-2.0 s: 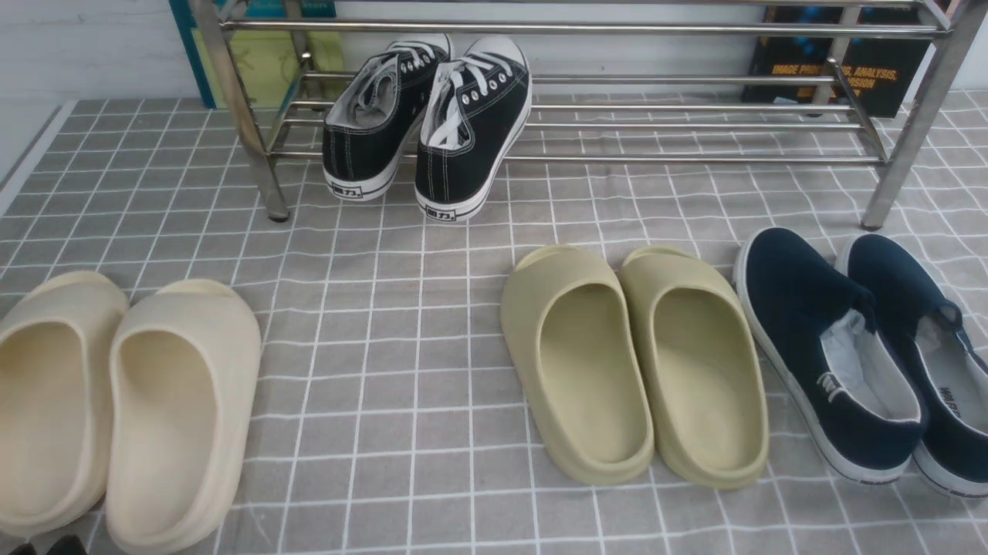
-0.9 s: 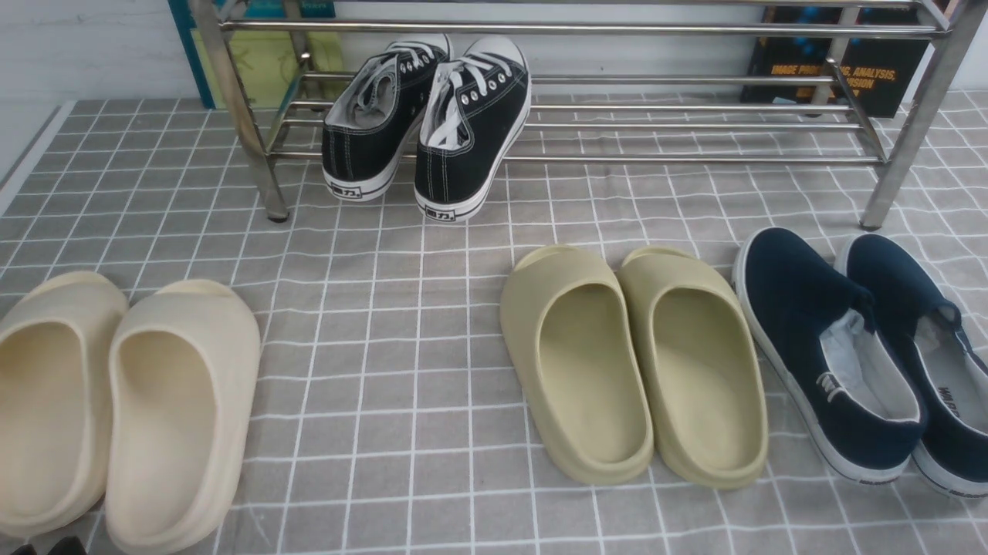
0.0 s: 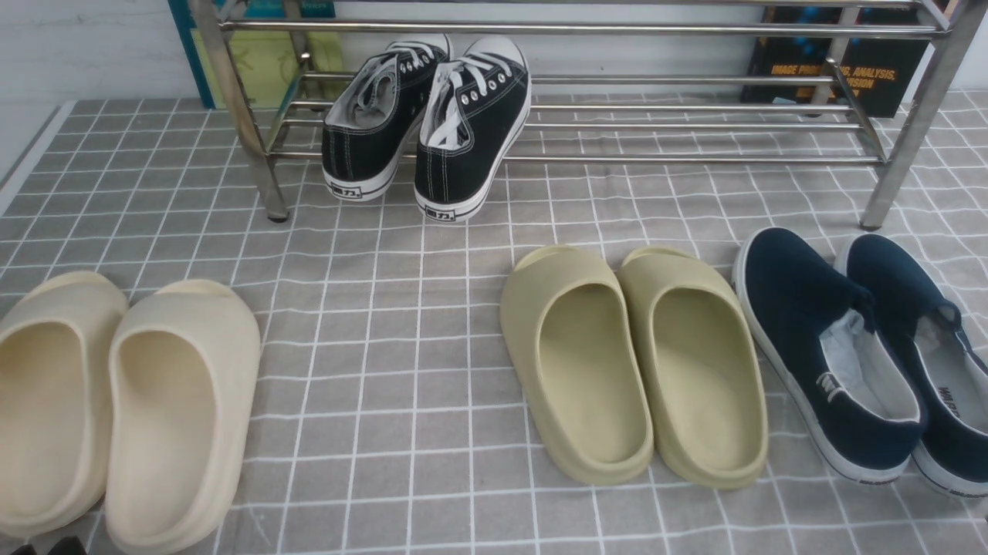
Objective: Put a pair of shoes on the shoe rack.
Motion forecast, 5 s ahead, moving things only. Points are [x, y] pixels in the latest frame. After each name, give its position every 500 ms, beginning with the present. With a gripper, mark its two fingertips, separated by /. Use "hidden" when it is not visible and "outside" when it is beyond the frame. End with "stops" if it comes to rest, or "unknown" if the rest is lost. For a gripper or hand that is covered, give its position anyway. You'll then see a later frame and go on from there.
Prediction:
navy slip-on shoe: [829, 353] [829, 353] [829, 353] [829, 353] [829, 353] [848, 240] [747, 165] [709, 114] [698, 122] stops
robot's right gripper: outside outside outside [905, 405]/[915, 399] [816, 442]/[851, 426] [843, 329]/[848, 327] [743, 243]/[747, 241] [696, 178]/[700, 176] [689, 158]/[730, 143] [762, 116]/[816, 97] [886, 352]/[946, 333]

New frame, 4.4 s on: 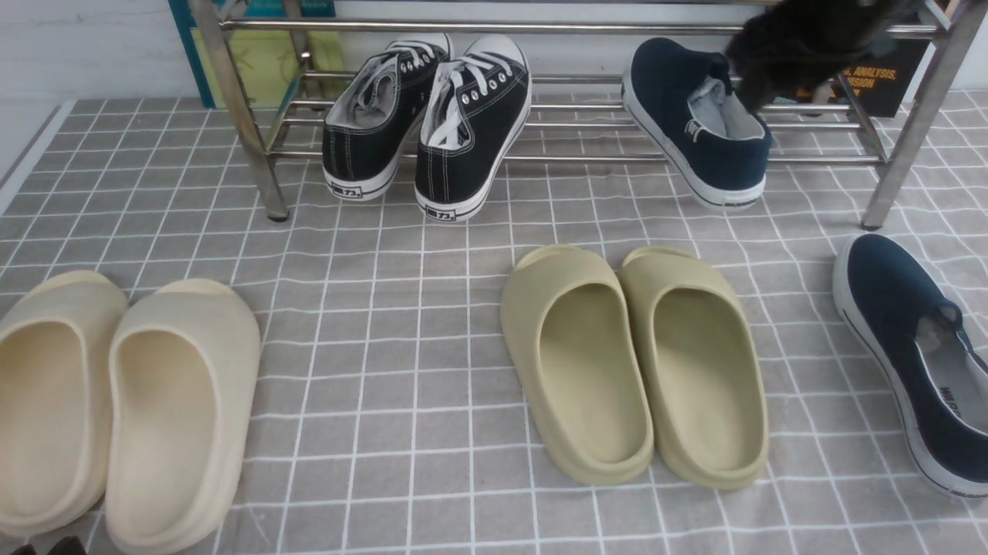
navy slip-on shoe: [928, 364] [928, 364] [928, 364] [928, 364] [918, 310] [898, 238] [834, 150] [804, 114] [789, 102] stops
robot's right gripper: [739, 102]/[791, 84] [864, 311]/[923, 288] [909, 446]/[964, 433] [927, 431]/[932, 429] [937, 354]/[942, 353] [905, 285]/[910, 283] [842, 199]/[846, 197] [791, 160]/[795, 158] [785, 150]/[789, 148] [785, 143]/[829, 128] [856, 144]/[892, 134]

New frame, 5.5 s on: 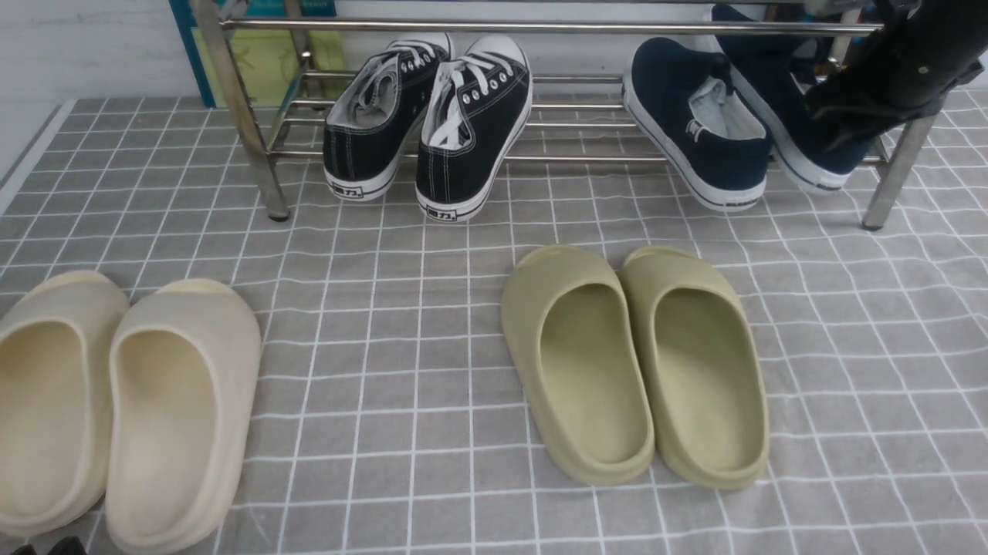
navy slip-on shoe: [792, 100] [798, 101] [804, 101] [799, 138] [795, 162] [795, 162] [795, 162] [795, 161] [797, 154] [809, 129] [805, 116]
robot's right gripper: [817, 147]/[856, 137] [807, 143]/[809, 142] [817, 105]/[819, 104] [793, 127]/[811, 122] [806, 142]/[830, 136] [861, 239]/[885, 233] [814, 251]/[847, 241] [775, 273]/[801, 263] [798, 245]/[804, 243] [805, 167]/[811, 164] [814, 133]/[818, 128]

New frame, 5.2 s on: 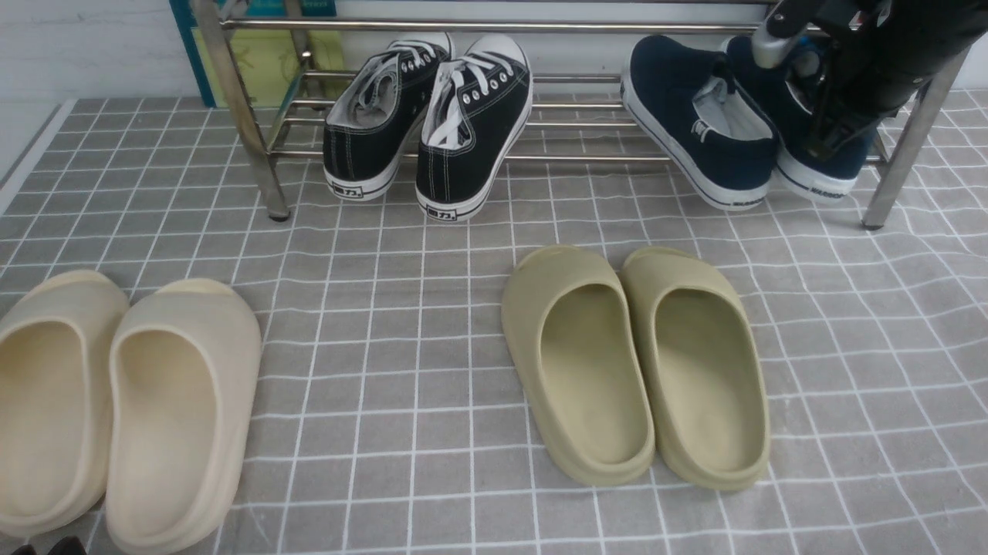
robot's right gripper: [809, 136]/[813, 131] [781, 125]/[802, 107] [906, 48]/[924, 40] outside outside outside outside outside stops

